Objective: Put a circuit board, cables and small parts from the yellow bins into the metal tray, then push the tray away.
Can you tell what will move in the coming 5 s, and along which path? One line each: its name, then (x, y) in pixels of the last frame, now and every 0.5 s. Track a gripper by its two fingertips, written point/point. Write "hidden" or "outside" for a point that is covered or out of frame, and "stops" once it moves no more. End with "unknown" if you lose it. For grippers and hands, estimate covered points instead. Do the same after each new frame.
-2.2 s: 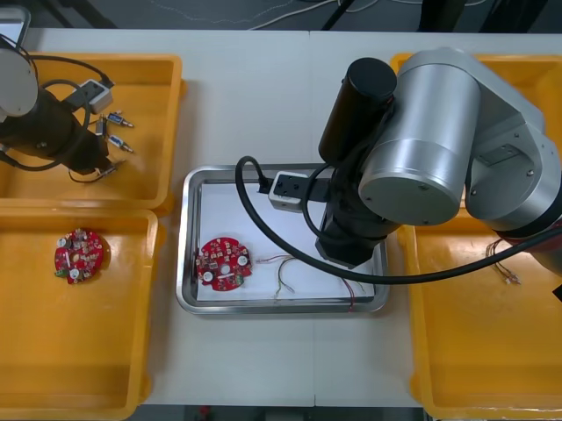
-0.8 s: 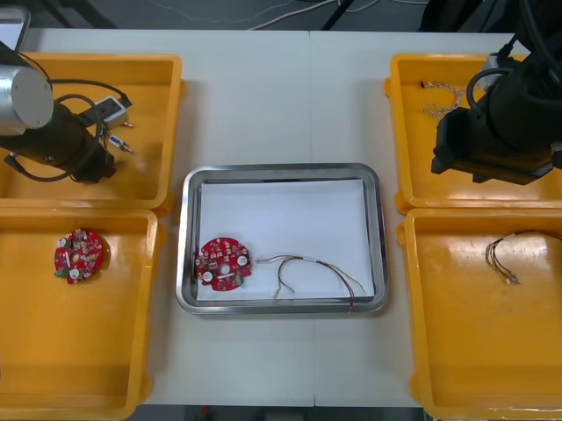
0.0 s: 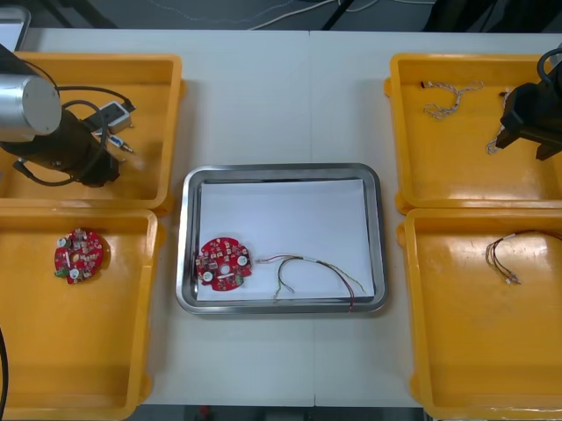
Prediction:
small solenoid with black lead: (100, 172) (98, 172) (96, 173) (92, 172) (76, 169) (73, 159) (103, 158) (133, 182) (160, 198) (180, 204) (186, 208)
blue and white twisted cable: (501, 122) (501, 122) (501, 122) (501, 122) (501, 122) (501, 122) (501, 122) (501, 125) (500, 138) (495, 152) (492, 157)
left gripper: (104, 166)/(111, 177) (103, 165)/(110, 176) (102, 165)/(110, 175) (99, 163)/(107, 173) (85, 158)/(95, 168) (83, 146)/(93, 155) (108, 143)/(120, 150) (137, 168)/(150, 173) (163, 184)/(176, 188) (181, 191)/(194, 194) (186, 196)/(199, 198)
right gripper: (497, 146)/(520, 139) (500, 141)/(522, 136) (502, 135)/(525, 133) (503, 129)/(525, 130) (495, 128)/(517, 133) (488, 131)/(510, 139) (484, 135)/(504, 144) (483, 139)/(503, 147) (483, 155)/(504, 160) (479, 163)/(502, 171) (476, 161)/(506, 171)

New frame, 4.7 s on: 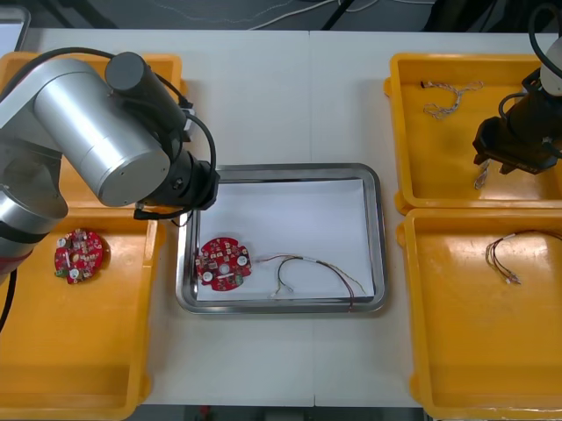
small solenoid with black lead: (186, 206) (188, 209) (197, 211) (204, 213) stops
blue and white twisted cable: (492, 157) (492, 157) (492, 157) (492, 157) (492, 157) (490, 155) (487, 152) (483, 131) (474, 118) (464, 107) (443, 104)
left gripper: (187, 193)/(200, 196) (186, 197)/(200, 199) (195, 200)/(207, 202) (201, 203)/(213, 204) (203, 205)/(215, 205) (203, 206)/(218, 205) (201, 207)/(221, 206) (203, 194)/(229, 194) (174, 171)/(202, 170) (137, 146)/(165, 143) (101, 126)/(130, 121)
right gripper: (475, 163)/(501, 173) (479, 159)/(510, 170) (483, 158)/(513, 169) (476, 162)/(506, 174) (470, 164)/(499, 175) (470, 162)/(494, 171) (476, 161)/(486, 165) (481, 136)/(487, 137) (478, 122)/(482, 122) (472, 113)/(476, 111) (455, 110)/(458, 106)

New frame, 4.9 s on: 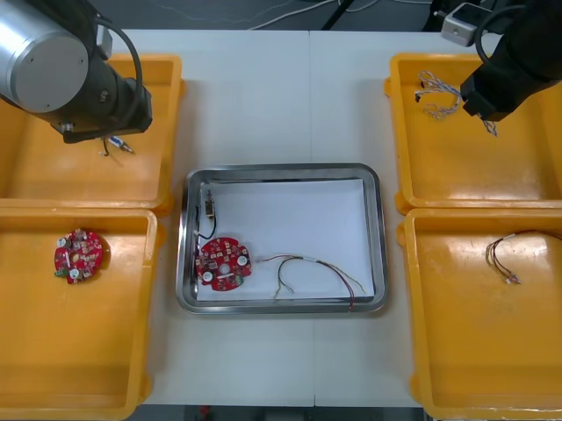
blue and white twisted cable: (456, 99) (392, 125) (335, 163) (311, 192) (308, 205) stops
left gripper: (107, 126)/(136, 122) (79, 124)/(108, 118) (54, 126)/(83, 121) (45, 131)/(73, 124) (53, 136)/(79, 126) (66, 134)/(91, 122) (81, 130)/(104, 116) (90, 135)/(111, 120) (96, 139)/(117, 123) (100, 144)/(121, 127) (104, 146)/(124, 128)
right gripper: (467, 105)/(471, 102) (404, 127)/(407, 123) (346, 167)/(347, 161) (321, 196)/(321, 191) (317, 208)/(318, 201) (320, 210)/(322, 198) (325, 209)/(328, 190) (336, 189)/(346, 167) (364, 161)/(381, 140) (398, 142)/(421, 128) (441, 150)/(467, 141)

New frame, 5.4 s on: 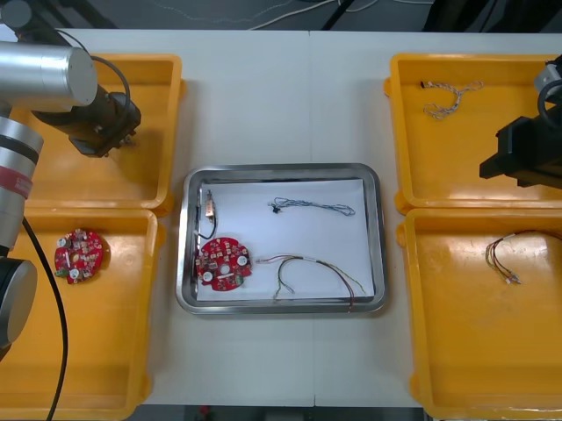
small blue solenoid with black lead: hidden hidden hidden hidden hidden (112, 133) (101, 128) (89, 107) (115, 118) (161, 138) (198, 175)
small blue solenoid with black lead: (118, 138) (118, 137) (118, 137) (116, 138) (117, 141) (124, 148) (125, 151) (125, 151) (125, 151) (125, 151) hidden
left gripper: (106, 145)/(126, 127) (108, 143)/(124, 128) (108, 141)/(121, 130) (108, 141)/(119, 131) (108, 142)/(119, 133) (106, 139)/(118, 131) (95, 133)/(107, 126) (82, 112)/(95, 106) (107, 124)/(121, 118) (152, 142)/(166, 138) (189, 178)/(203, 176)
right gripper: (481, 175)/(508, 168) (520, 213)/(546, 208) (533, 243)/(557, 237) (538, 260)/(560, 254) stops

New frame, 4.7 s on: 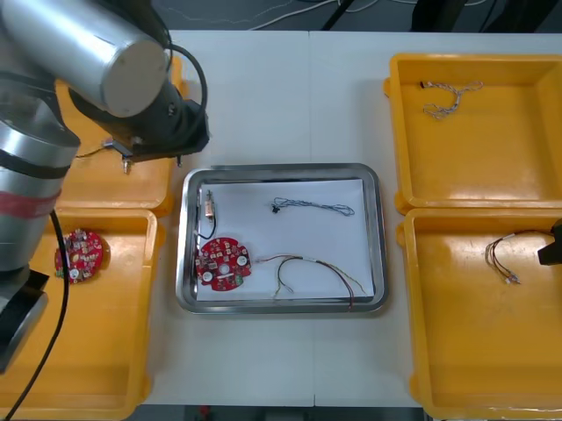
small blue solenoid with black lead: (180, 146) (211, 194) hidden hidden hidden hidden hidden hidden hidden hidden hidden
left gripper: (170, 149)/(184, 146) (202, 197)/(215, 196) (207, 212)/(220, 212) (212, 210)/(224, 210) (216, 207)/(228, 207) (220, 205)/(233, 205) (224, 205)/(236, 206) (223, 207)/(235, 208) (227, 206)/(238, 207) (230, 205)/(242, 207) (230, 205)/(244, 207)

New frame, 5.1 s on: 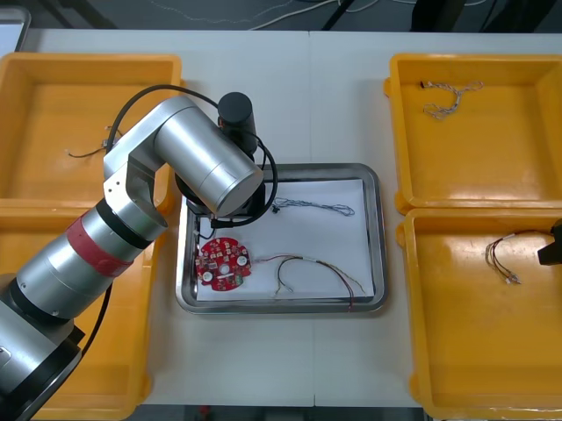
left gripper: (230, 205)/(244, 207) (221, 205)/(246, 209) (213, 197)/(241, 201) (162, 176)/(192, 179) (114, 159)/(146, 162) (61, 161)/(93, 166) (26, 178)/(57, 185) (15, 189)/(46, 197) (11, 195)/(41, 203) stops
right gripper: (539, 261)/(560, 254) (539, 261)/(560, 254) (539, 261)/(560, 254) (539, 261)/(560, 254) (512, 259)/(534, 246) (466, 256)/(486, 238) (399, 268)/(414, 245) (342, 290)/(350, 266) (297, 317)/(299, 290) (285, 328)/(286, 303) (276, 337)/(275, 313)

